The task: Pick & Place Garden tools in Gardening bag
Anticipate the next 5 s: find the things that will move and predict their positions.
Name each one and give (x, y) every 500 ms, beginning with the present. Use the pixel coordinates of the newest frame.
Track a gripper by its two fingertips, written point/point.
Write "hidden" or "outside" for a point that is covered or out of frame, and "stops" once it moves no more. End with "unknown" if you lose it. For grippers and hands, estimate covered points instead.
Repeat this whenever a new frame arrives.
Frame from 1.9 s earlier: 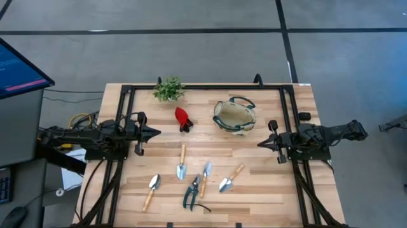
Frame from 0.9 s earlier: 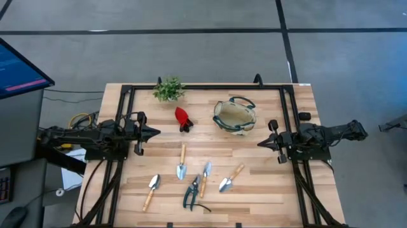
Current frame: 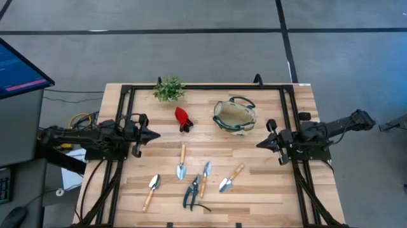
wide trowel with wooden handle: (231, 179) (231, 179) (231, 179) (231, 179) (231, 179) (230, 175) (230, 169) (231, 157) (231, 146) (231, 132) (231, 118)
robot's right gripper: (256, 146)/(256, 146) (245, 154)/(245, 154) (238, 170)/(238, 170) (236, 172)/(235, 170) (240, 173)/(239, 166) (241, 174)/(239, 167) (239, 171)/(239, 169) (239, 170)/(239, 168) (240, 149)/(240, 146) (242, 123)/(242, 121) (241, 115)/(241, 113)

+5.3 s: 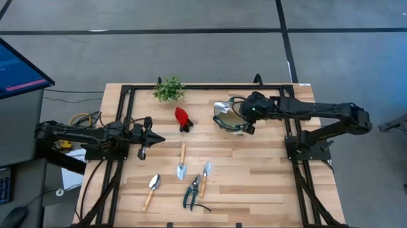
wide trowel with wooden handle: (231, 110) (232, 112) (232, 114) (233, 117) (232, 121) (232, 122) (232, 122) (232, 122) hidden hidden hidden
robot's left gripper: (165, 139)/(165, 139) (165, 139)/(165, 140) (165, 139)/(165, 140) (165, 139)/(165, 140) (165, 139)/(165, 140) (165, 139)/(165, 140) (165, 139)/(165, 140) (165, 150)/(165, 150) (164, 159)/(164, 159) (162, 169)/(162, 169) (173, 180)/(173, 180)
robot's right gripper: (241, 114)/(241, 113) (242, 117)/(243, 115) (244, 119)/(244, 117) (241, 120)/(243, 113) (237, 113)/(239, 107) (238, 121)/(238, 121) (227, 134)/(227, 134) (216, 144)/(216, 144) (208, 157)/(208, 157) (200, 169)/(200, 169) (199, 170)/(199, 170)

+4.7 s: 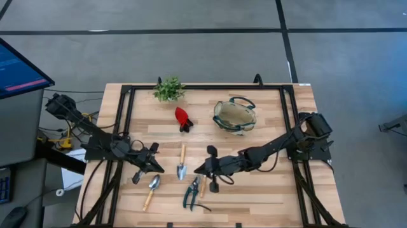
green pruning shears: (192, 193) (192, 193) (192, 193) (192, 193) (193, 189) (198, 176) (201, 165) stops
robot's left gripper: (164, 172)/(164, 172) (174, 185)/(174, 185) (181, 199)/(181, 199) (188, 202)/(188, 203) (191, 191)/(191, 191) (197, 176)/(197, 176) (200, 165)/(200, 165) (203, 163)/(203, 163) (191, 164)/(191, 164) (175, 167)/(175, 167) (165, 172)/(165, 172)
robot's right gripper: (194, 172)/(194, 172) (201, 173)/(201, 173) (203, 175)/(203, 175) (208, 180)/(208, 180) (210, 178)/(210, 178) (209, 176)/(209, 176) (209, 176)/(209, 176) (209, 176)/(209, 176) (209, 174)/(209, 174) (202, 164)/(202, 164) (201, 165)/(201, 159)

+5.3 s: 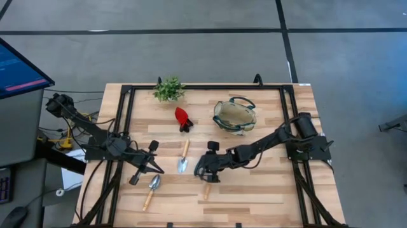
green pruning shears: (203, 163) (202, 161) (203, 161) (203, 159) (202, 155) (213, 134) (222, 123) (229, 115) (230, 116) (229, 119) (228, 120)
robot's right gripper: (200, 166)/(201, 161) (200, 164)/(200, 157) (200, 161)/(200, 159) (198, 159)/(198, 156) (195, 155)/(195, 152) (208, 134)/(209, 131) (225, 111)/(226, 109) (231, 109)/(232, 107) (234, 114)/(236, 111) (230, 111)/(231, 109) (229, 113)/(232, 108)

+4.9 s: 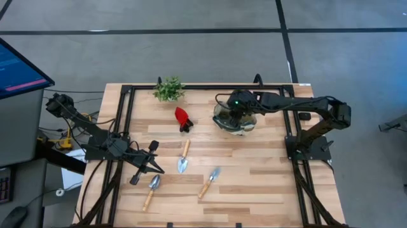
robot's left gripper: (164, 173)/(164, 173) (164, 172)/(164, 172) (165, 170)/(165, 170) (170, 153)/(170, 153) (170, 153)/(170, 153) (170, 148)/(170, 148) (172, 146)/(172, 146) (172, 143)/(172, 143) (174, 138)/(174, 139) (174, 123)/(174, 123) (175, 125)/(175, 125)
robot's right gripper: (229, 112)/(232, 108) (224, 111)/(225, 108) (217, 129)/(217, 129) (221, 144)/(221, 144) (211, 163)/(211, 163) (205, 154)/(205, 154) (202, 135)/(202, 135) (197, 127)/(197, 127) (201, 131)/(201, 131) (202, 132)/(202, 132) (208, 134)/(208, 134)

